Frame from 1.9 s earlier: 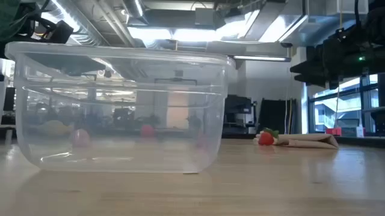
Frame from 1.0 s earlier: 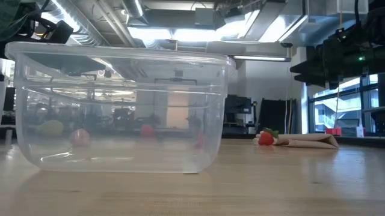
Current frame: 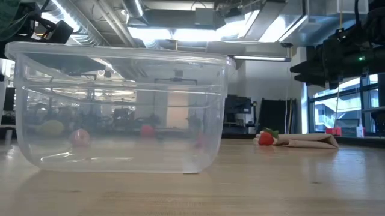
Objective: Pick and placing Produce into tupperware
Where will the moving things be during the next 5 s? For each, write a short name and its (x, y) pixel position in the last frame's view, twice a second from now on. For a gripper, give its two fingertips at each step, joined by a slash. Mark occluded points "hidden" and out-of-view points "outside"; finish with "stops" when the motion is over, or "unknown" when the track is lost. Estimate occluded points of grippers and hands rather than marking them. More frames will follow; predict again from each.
red strawberry with broad green leaves: (268, 137) (268, 137) (268, 137) (268, 137) (268, 137) (267, 137) (267, 137) (264, 135) (238, 96) hidden hidden
robot's right gripper: (289, 71)/(293, 78) (289, 71)/(293, 78) (289, 64)/(293, 75) (278, 56)/(279, 63) (251, 98)/(249, 99) (263, 131)/(257, 129) (265, 146)/(259, 141) (264, 147)/(261, 144) (228, 108)/(227, 108) (191, 11)/(189, 19) outside

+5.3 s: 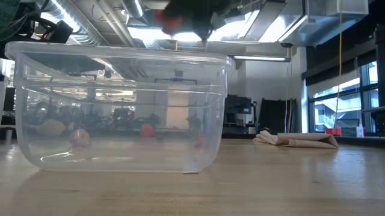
red strawberry with broad green leaves: (173, 22) (188, 54) (191, 68) (177, 94) (160, 123) (149, 141) stops
robot's right gripper: (163, 18)/(162, 33) (187, 54)/(182, 66) (186, 71)/(181, 83) (186, 67)/(179, 85) (181, 55)/(188, 65) (193, 104)/(194, 105) (195, 136)/(199, 136) (193, 135)/(194, 133) (191, 137)/(190, 134) (189, 146)/(188, 142) (188, 146)/(188, 143)

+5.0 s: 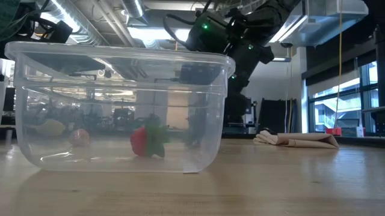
red strawberry with broad green leaves: (149, 141) (149, 141) (149, 141) (149, 141) (149, 141) (149, 141) (130, 140) (117, 140) stops
large red strawberry: (195, 140) (192, 106) (170, 38) (165, 23) (178, 49) (191, 74) (174, 114) (155, 143) (147, 143) (145, 143) (144, 143)
robot's right gripper: (188, 146)/(188, 143) (184, 137)/(185, 136) (151, 32)/(153, 41) (165, 24)/(167, 40) (187, 53)/(186, 68) (185, 76)/(185, 88) (181, 63)/(180, 85) outside/(215, 19) (375, 4)/(357, 33) outside outside

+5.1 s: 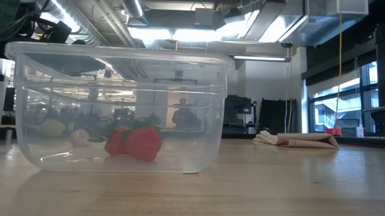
blackberry: hidden hidden hidden hidden hidden hidden (182, 73) (184, 74) (183, 115) (182, 147) (182, 147)
robot's right gripper: outside outside outside outside outside (198, 0)/(202, 16) (176, 77)/(179, 86) (177, 78)/(181, 89) (188, 69)/(192, 86) outside/(312, 16) outside

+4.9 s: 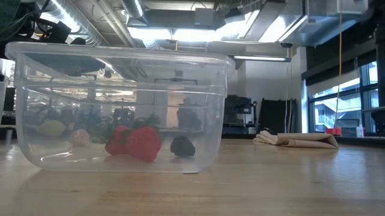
robot's right gripper: outside outside outside outside outside outside outside outside outside outside (265, 25)/(262, 34)

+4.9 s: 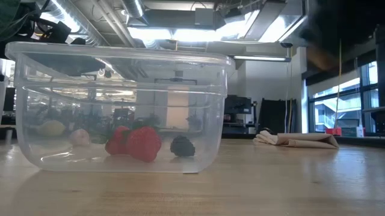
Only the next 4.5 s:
orange-red strawberry with long stem: (322, 58) hidden (171, 72) (171, 107) (171, 130) (186, 149) stops
robot's right gripper: (328, 73)/(320, 78) outside (161, 82)/(165, 89) (163, 99)/(168, 106) (159, 93)/(170, 108) outside outside outside outside outside

